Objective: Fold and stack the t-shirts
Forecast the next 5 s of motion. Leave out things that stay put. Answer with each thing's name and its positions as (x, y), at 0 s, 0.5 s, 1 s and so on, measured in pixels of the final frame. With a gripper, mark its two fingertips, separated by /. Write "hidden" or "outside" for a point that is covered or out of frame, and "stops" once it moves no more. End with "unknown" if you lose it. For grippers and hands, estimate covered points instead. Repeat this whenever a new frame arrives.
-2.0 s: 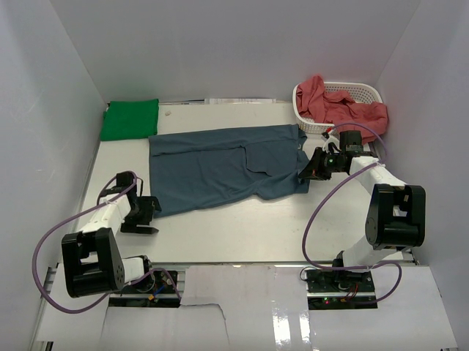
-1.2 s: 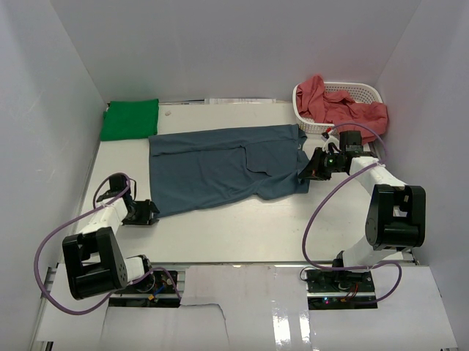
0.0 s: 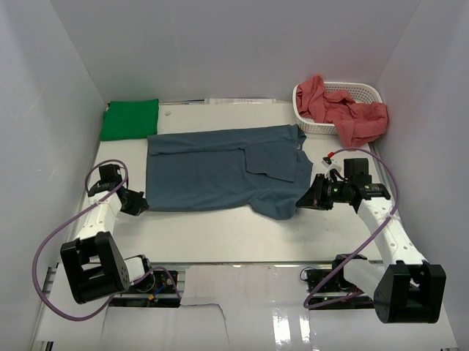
robot's left gripper: (147, 207)/(147, 207) (142, 208)/(142, 208) (141, 208)/(141, 208) (141, 206)/(141, 206) (140, 206)/(140, 206) (140, 203)/(140, 203) (142, 197)/(142, 197) (141, 195)/(141, 195) (138, 195)/(138, 195) (137, 185)/(137, 185) (139, 183)/(139, 183)
robot's right gripper: (297, 204)/(297, 204) (300, 213)/(300, 213) (304, 217)/(304, 217) (310, 210)/(310, 210) (306, 222)/(306, 222) (308, 219)/(308, 219) (310, 201)/(310, 201) (314, 195)/(314, 195) (323, 189)/(323, 189) (320, 185)/(320, 185) (305, 184)/(305, 184)

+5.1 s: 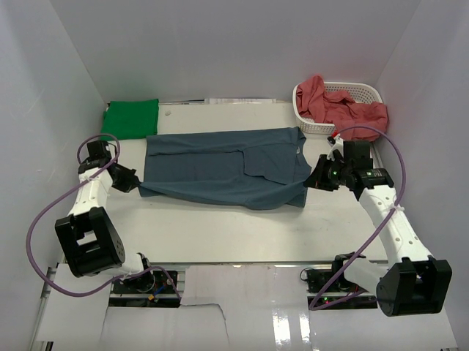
blue-grey t-shirt: (227, 167) (227, 165) (227, 163) (227, 162) (227, 161) (226, 159) stops
robot's left gripper: (139, 183)/(139, 183) (139, 180)/(139, 180) (142, 178)/(142, 178) (142, 169)/(142, 169) (144, 169)/(144, 169) (144, 165)/(144, 165) (143, 163)/(143, 163) (142, 157)/(142, 157) (143, 155)/(143, 155) (147, 156)/(147, 156) (146, 150)/(146, 150)
robot's right gripper: (305, 184)/(305, 184) (305, 172)/(305, 172) (304, 162)/(304, 162) (302, 155)/(302, 155) (302, 141)/(302, 141) (300, 136)/(300, 136) (299, 131)/(299, 131) (298, 128)/(298, 128) (296, 123)/(296, 123) (294, 127)/(294, 127) (294, 117)/(294, 117)

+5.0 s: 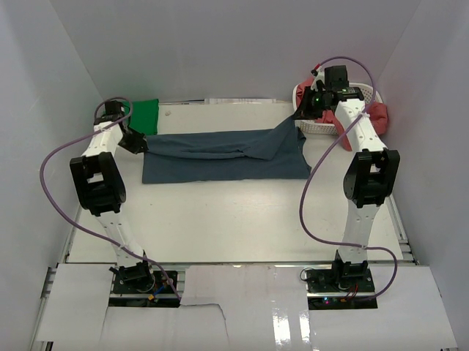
robot's left gripper: (146, 150)/(146, 150) (148, 154)/(148, 154) (150, 152)/(150, 152) (150, 152)/(150, 152) (144, 134)/(145, 131) (179, 139)/(181, 137) (184, 163)/(187, 162) (181, 167)/(183, 166) (175, 177)/(177, 176) (171, 183)/(173, 182) (170, 183)/(171, 182)
robot's right gripper: (294, 118)/(294, 118) (291, 118)/(291, 118) (289, 119)/(289, 119) (285, 116)/(290, 117) (284, 121)/(290, 123) (286, 144)/(294, 146) (289, 165)/(289, 165) (296, 171)/(296, 171) (302, 178)/(302, 178) (306, 186)/(306, 186) (307, 187)/(307, 187)

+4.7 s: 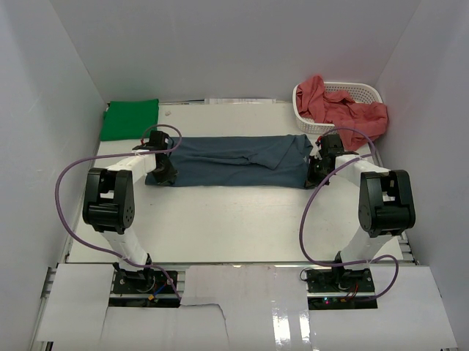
blue-grey t-shirt: (227, 162) (229, 163) (229, 169) (231, 183) (234, 190) stops
robot's left gripper: (170, 183)/(172, 182) (170, 184)/(171, 183) (171, 190)/(172, 190) (168, 211)/(170, 210) (166, 214)/(168, 213) (185, 176)/(190, 174) (229, 192)/(233, 192) (242, 199)/(246, 198) (244, 202)/(247, 201) (241, 210)/(245, 210) (243, 211)/(247, 211)
robot's right gripper: (306, 186)/(306, 186) (307, 188)/(307, 188) (307, 196)/(307, 196) (314, 205)/(314, 205) (320, 212)/(323, 212) (295, 183)/(305, 184) (276, 199)/(291, 196) (276, 200)/(289, 196) (270, 197)/(280, 197) (280, 193)/(285, 198) (277, 193)/(282, 198)

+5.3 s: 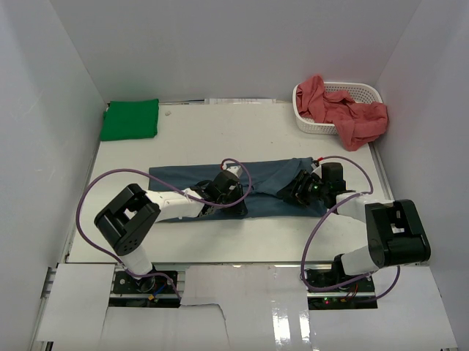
robot's left gripper: (243, 211)/(247, 211) (243, 211)/(247, 211) (243, 211)/(246, 211) (243, 212)/(247, 212) (242, 213)/(245, 213) (241, 213)/(245, 213) (249, 200)/(253, 201) (252, 186)/(264, 192) (255, 184)/(265, 192) (253, 185)/(256, 188) (259, 190)/(262, 194)
robot's right gripper: (278, 192)/(284, 198) (278, 193)/(284, 198) (275, 188)/(278, 191) (261, 162)/(266, 168) (252, 143)/(257, 149) (266, 126)/(273, 128) (290, 182)/(290, 182) (291, 201)/(291, 201) (291, 204)/(291, 204) stops

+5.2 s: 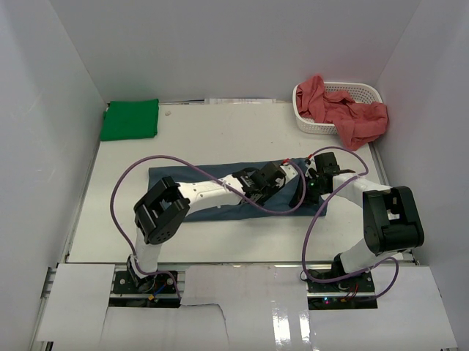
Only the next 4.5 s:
blue-grey t-shirt: (237, 191) (236, 189) (234, 187) (235, 187) (240, 189) (248, 193) stops
robot's left gripper: (261, 191)/(264, 196) (261, 191)/(264, 194) (252, 179)/(256, 183) (252, 179)/(256, 182) (254, 175)/(258, 179) (241, 162)/(251, 167) (226, 191)/(239, 190) (227, 209)/(236, 207) (226, 213)/(234, 211) (223, 217)/(232, 215)
robot's right gripper: (290, 205)/(290, 205) (290, 205)/(290, 205) (289, 204)/(289, 204) (292, 205)/(292, 205) (297, 206)/(299, 206) (304, 206)/(315, 209) (284, 189)/(298, 192) (275, 188)/(286, 195) (278, 189)/(286, 193) (280, 178)/(281, 179)

